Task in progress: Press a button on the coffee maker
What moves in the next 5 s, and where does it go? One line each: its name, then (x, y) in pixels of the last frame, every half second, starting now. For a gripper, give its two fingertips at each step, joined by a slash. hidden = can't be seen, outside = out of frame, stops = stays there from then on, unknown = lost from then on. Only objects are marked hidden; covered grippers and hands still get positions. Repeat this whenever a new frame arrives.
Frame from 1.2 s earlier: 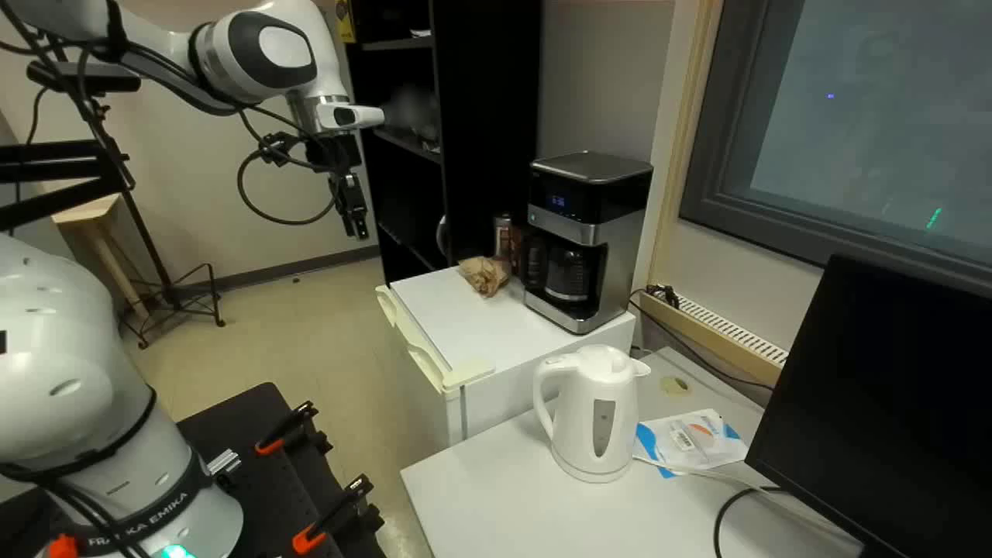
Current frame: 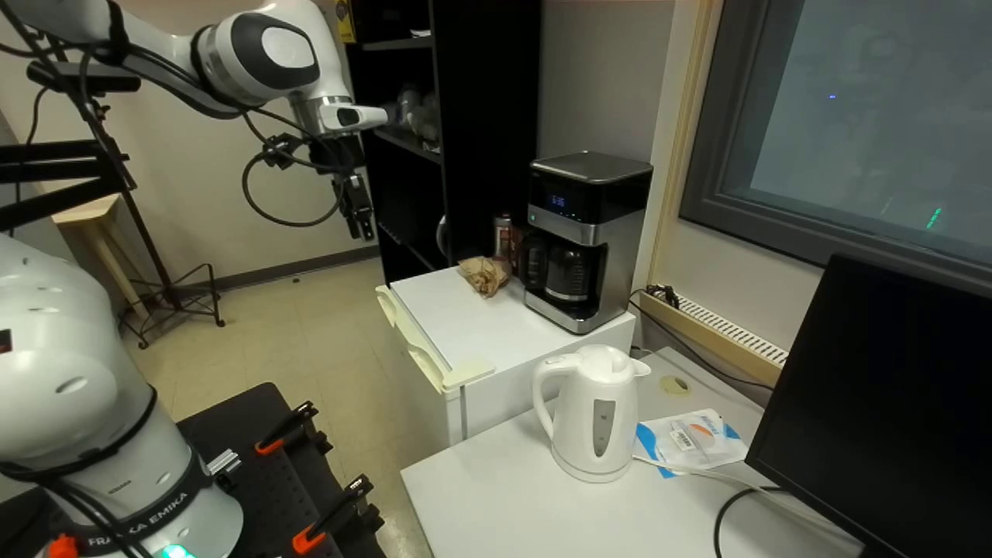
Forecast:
gripper: (373, 242)/(362, 238) (408, 244)/(390, 246) (457, 253)/(437, 259) (503, 251)/(497, 253) (523, 243)/(523, 243) (541, 232)/(540, 232) (558, 229)/(557, 229) (570, 229)/(569, 229) stops

